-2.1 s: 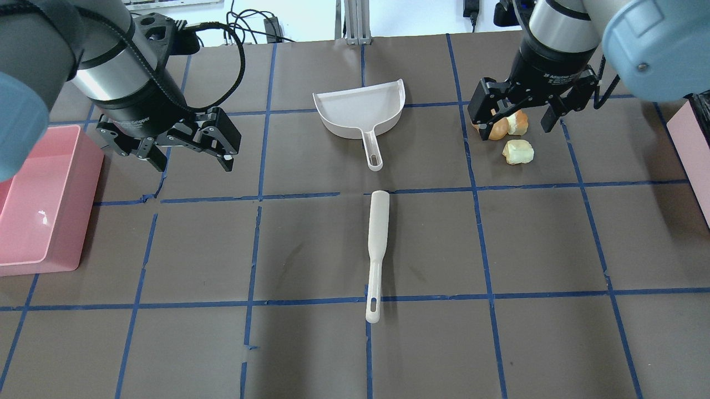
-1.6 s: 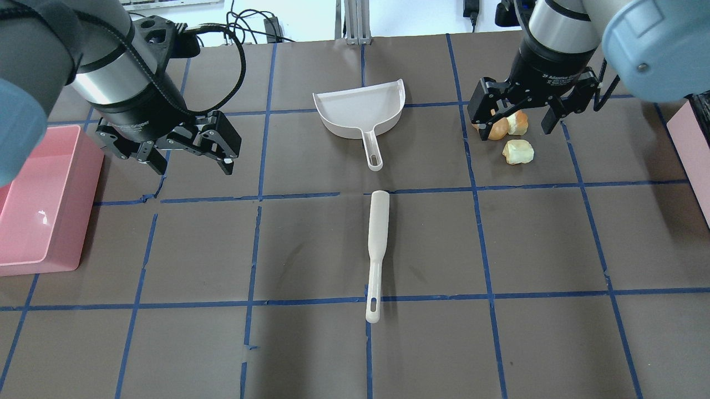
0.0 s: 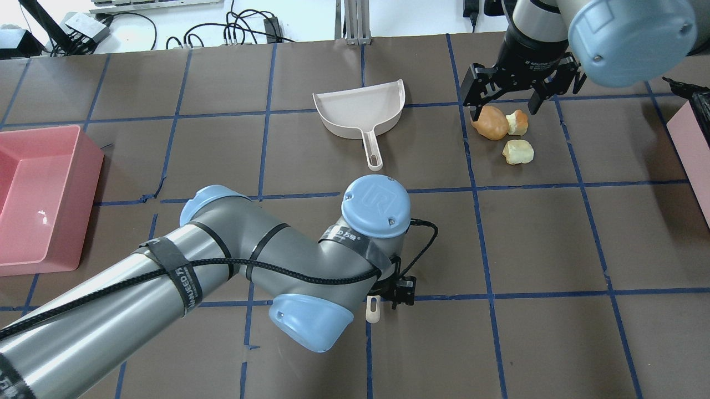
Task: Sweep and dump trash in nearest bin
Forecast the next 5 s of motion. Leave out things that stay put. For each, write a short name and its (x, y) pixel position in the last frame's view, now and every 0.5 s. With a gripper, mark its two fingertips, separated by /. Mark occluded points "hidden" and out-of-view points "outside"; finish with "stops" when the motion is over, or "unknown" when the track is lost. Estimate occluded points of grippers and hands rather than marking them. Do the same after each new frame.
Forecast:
white hand brush: (377, 253) (380, 254) (387, 254) (384, 252) (370, 245) (356, 238) (334, 228) (308, 215) (292, 207) stops
robot's left gripper: (345, 293)/(391, 303) (352, 297)/(397, 308) (354, 301)/(391, 312) (367, 305)/(380, 309) (358, 305)/(373, 309) (341, 295)/(356, 298) (298, 269)/(314, 270) (275, 257)/(291, 257) stops
robot's right gripper: (475, 117)/(528, 111) (471, 117)/(524, 111) (463, 120)/(515, 113) (463, 119)/(515, 113) (462, 119)/(514, 113) (461, 120)/(513, 113) (457, 122)/(508, 115) (427, 126)/(475, 116) (390, 141)/(432, 129) (360, 147)/(399, 138) (348, 152)/(384, 143)

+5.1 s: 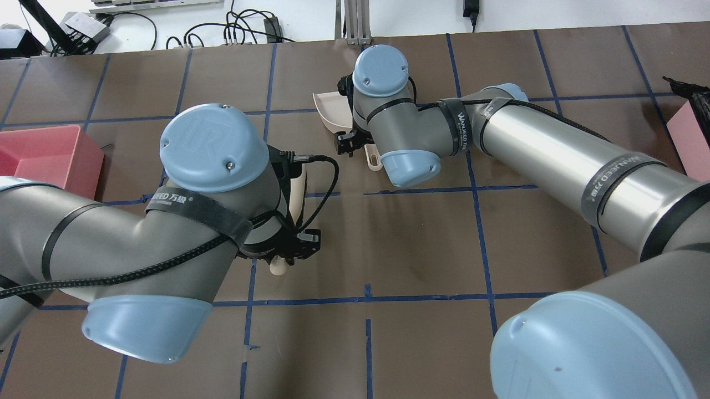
white dustpan: (362, 114) (362, 114) (362, 114) (362, 114) (363, 112) (368, 106) (382, 94) (430, 74) (501, 69) (571, 88) (591, 108)
robot's left gripper: (274, 259)/(291, 259) (274, 257)/(291, 257) (274, 256)/(291, 256) (274, 256)/(291, 256) (274, 256)/(291, 256) (274, 255)/(291, 255) (275, 255)/(291, 255) (276, 254)/(292, 254) (276, 250)/(293, 250) stops
robot's right gripper: (348, 153)/(384, 144) (353, 155)/(386, 147) (358, 159)/(388, 151) (358, 163)/(386, 156) (364, 165)/(380, 162) (373, 157)/(387, 153) (405, 135)/(419, 130) (468, 109)/(481, 103) (579, 95)/(588, 85) (668, 111)/(671, 99) (693, 114)/(691, 102)

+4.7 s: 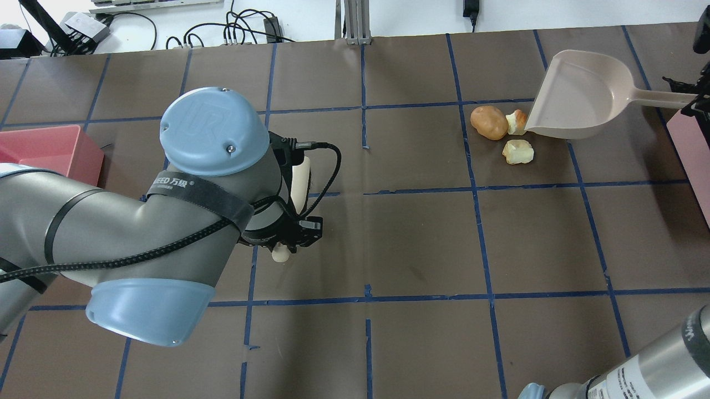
white hand brush: (296, 196) (296, 194) (296, 194) (301, 189) (316, 177) (342, 164) (378, 158) (415, 151) (439, 147) (445, 146) (451, 146)
white dustpan: (589, 95) (592, 114) (585, 120) (579, 124) (577, 125) (575, 125) (573, 126) (571, 126) stops
robot's left gripper: (277, 247)/(293, 247) (277, 244)/(293, 245) (276, 245)/(293, 245) (278, 246)/(294, 246) (299, 227)/(315, 226) (322, 213)/(338, 213) (350, 203)/(366, 203) (387, 195)/(402, 195) (418, 186)/(431, 187) (441, 178)/(455, 179) (448, 184)/(462, 184)
robot's right gripper: (683, 114)/(685, 102) (690, 114)/(688, 102) (682, 113)/(677, 101) (670, 114)/(665, 102) (667, 117)/(663, 105) (666, 119)/(662, 107) (660, 119)/(656, 107) (656, 121)/(652, 109) stops

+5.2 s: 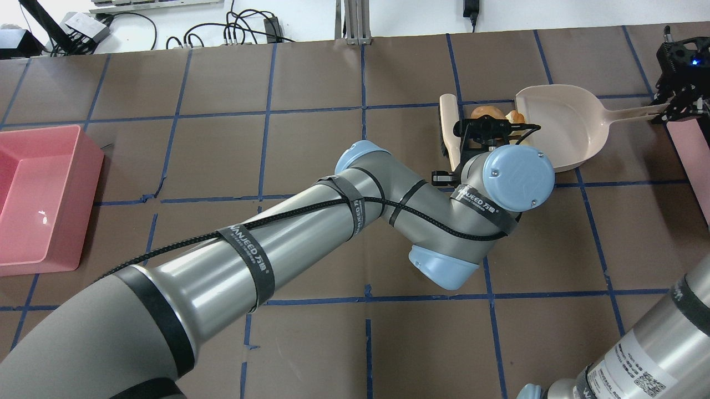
white hand brush: (454, 145) (450, 150) (448, 154) (475, 149) (475, 145) (471, 149) (473, 149) (479, 148) (487, 147) (495, 144) (497, 148)
brown potato: (489, 122) (489, 122) (489, 122) (489, 122) (489, 122) (489, 122) (488, 122) (489, 122) (491, 121) (497, 117) (502, 112)
robot's left gripper: (452, 179)/(465, 179) (456, 184)/(469, 181) (458, 187)/(471, 184) (486, 185)/(499, 183) (490, 184)/(502, 181) (491, 187)/(502, 182) (492, 185)/(504, 181) (494, 184)/(506, 181) (498, 185)/(511, 182) (502, 181)/(515, 179) (504, 184)/(517, 183)

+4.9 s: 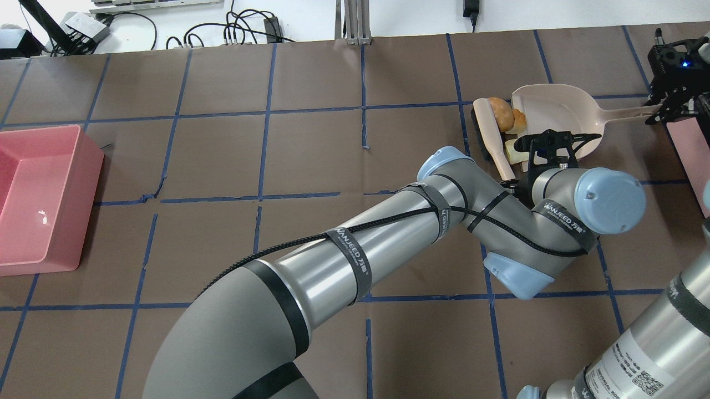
white hand brush: (496, 147) (502, 151) (509, 153) (517, 154) (526, 154) (534, 156) (541, 151) (537, 135) (505, 109) (490, 97) (475, 86)
brown potato: (499, 114) (519, 97) (517, 93) (510, 94) (507, 94) (507, 94) (507, 94) (506, 93) (506, 93) hidden hidden
orange-crusted bread chunk: (515, 122) (520, 118) (524, 119) (526, 121) (539, 122) (551, 126) (558, 126) hidden hidden hidden (554, 120)
pale yellow bread chunk: (518, 151) (522, 150) (527, 150) (531, 151) (541, 154) (551, 154) (554, 153) (554, 152) hidden hidden (548, 145)
robot's left gripper: (503, 184)/(516, 182) (507, 185)/(520, 184) (511, 190)/(525, 191) (514, 188)/(527, 190) (518, 189)/(531, 192) (524, 186)/(536, 191) (530, 179)/(543, 185) (532, 174)/(546, 178) (501, 140)/(516, 140) (464, 115)/(478, 113) (469, 107)/(482, 107)

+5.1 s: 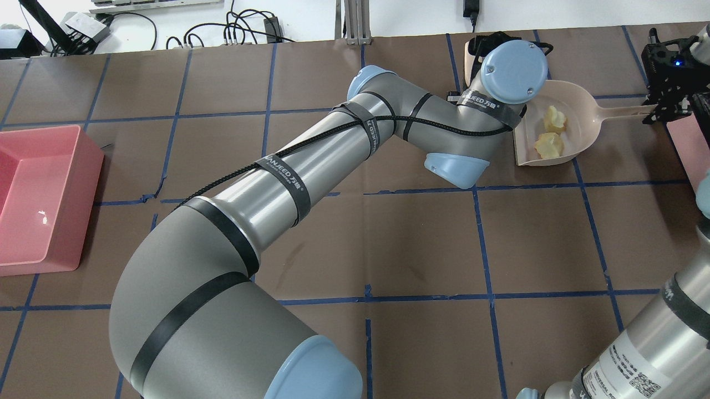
white hand brush: (473, 84) (473, 86) hidden hidden hidden hidden hidden (359, 233) (368, 229) stops
white dustpan: (560, 122) (559, 122) (559, 122) (559, 122) (558, 121) (558, 121) (558, 121) (559, 116) (564, 112) (572, 108) (577, 105)
brown potato: hidden hidden hidden hidden hidden hidden (551, 102) (553, 99) (560, 95) (566, 90) (570, 86)
orange-crusted bread chunk: (554, 120) (554, 120) (554, 120) (564, 125) hidden hidden (567, 124) (568, 121) (573, 118) (581, 114) (586, 111)
pale yellow bread chunk: (548, 145) (547, 145) (547, 145) (547, 145) hidden hidden (546, 144) (546, 141) (549, 137) (555, 133) (558, 130)
robot's left gripper: (469, 106)/(482, 107) (467, 112)/(480, 114) (468, 123)/(480, 126) (498, 137)/(511, 142) (518, 146)/(531, 151) (475, 130)/(488, 135) (379, 153)/(393, 156) (343, 235)/(359, 235) (362, 264)/(378, 264) (361, 269)/(377, 270) (355, 272)/(370, 273)
robot's right gripper: (644, 123)/(641, 112) (643, 123)/(640, 111) (643, 123)/(640, 111) (642, 123)/(639, 111) (641, 123)/(638, 112) (640, 123)/(637, 111) (641, 122)/(638, 111) (641, 120)/(639, 108) (649, 119)/(647, 107) (653, 116)/(652, 104) (677, 108)/(677, 95)

